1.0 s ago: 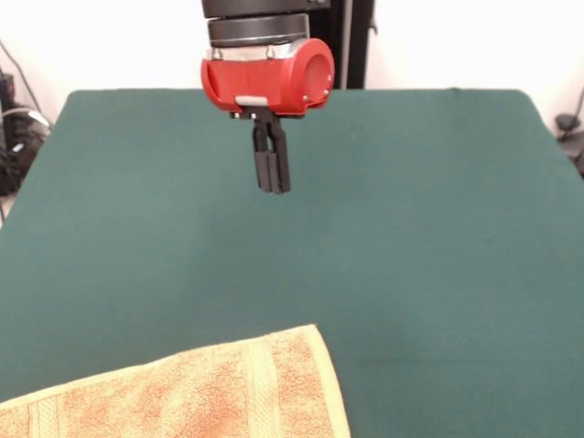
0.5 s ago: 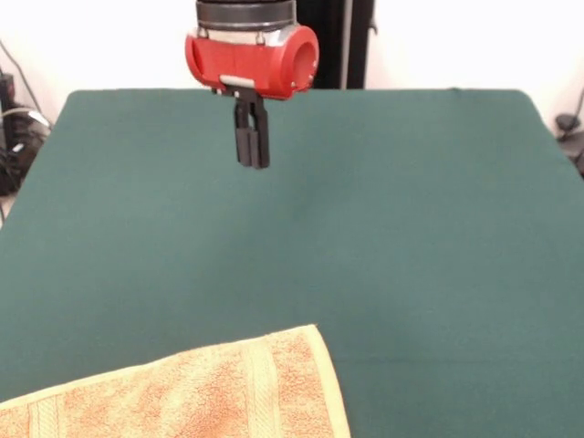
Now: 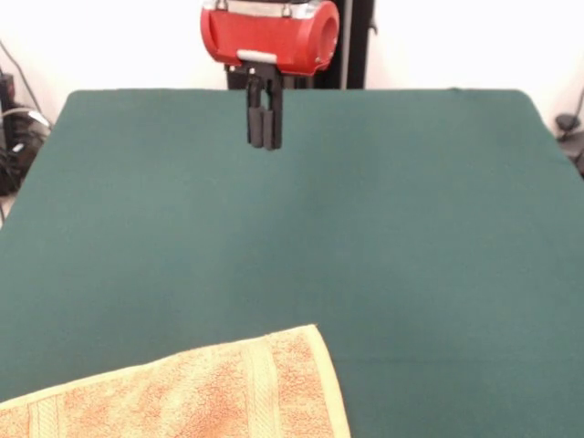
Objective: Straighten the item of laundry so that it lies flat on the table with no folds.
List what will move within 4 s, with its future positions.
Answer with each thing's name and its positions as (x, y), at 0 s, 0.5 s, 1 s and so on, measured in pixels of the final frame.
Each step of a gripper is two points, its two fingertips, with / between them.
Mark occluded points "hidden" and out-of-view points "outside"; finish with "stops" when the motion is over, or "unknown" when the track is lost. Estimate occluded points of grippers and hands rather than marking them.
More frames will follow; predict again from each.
gripper: (270, 149)/(270, 149) (277, 144)/(277, 144) (328, 159)/(328, 159) (385, 175)/(385, 175) (443, 184)/(443, 184) (513, 181)/(513, 181) outside outside outside

